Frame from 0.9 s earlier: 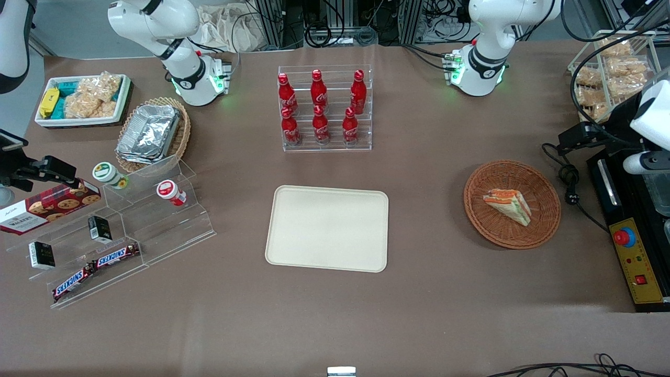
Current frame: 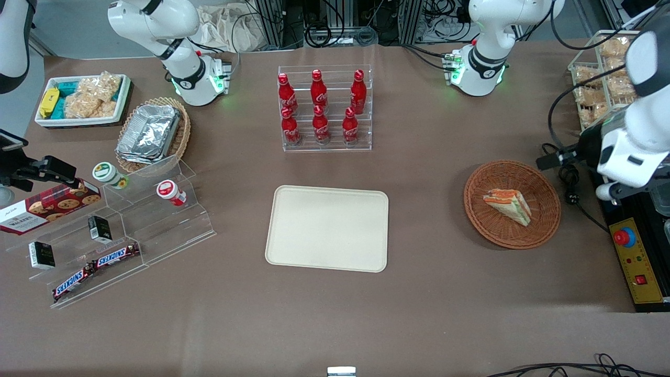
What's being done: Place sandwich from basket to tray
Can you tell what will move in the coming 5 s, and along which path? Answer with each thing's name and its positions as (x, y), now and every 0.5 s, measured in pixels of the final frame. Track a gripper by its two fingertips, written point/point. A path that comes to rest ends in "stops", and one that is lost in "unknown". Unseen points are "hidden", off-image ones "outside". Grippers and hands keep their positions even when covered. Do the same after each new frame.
wrapped triangular sandwich: (509, 205) (509, 205) (509, 205) (509, 205) (525, 199) (523, 194) (446, 198) (386, 214) (377, 223) stops
gripper: (541, 171)/(576, 159) (517, 202)/(539, 182) (510, 208)/(526, 186) (508, 216)/(521, 195) (513, 212)/(518, 204) (539, 194)/(544, 190) (437, 192)/(443, 191) (376, 202)/(382, 203) (372, 220)/(380, 221) (361, 229)/(388, 231) (399, 243)/(432, 237)

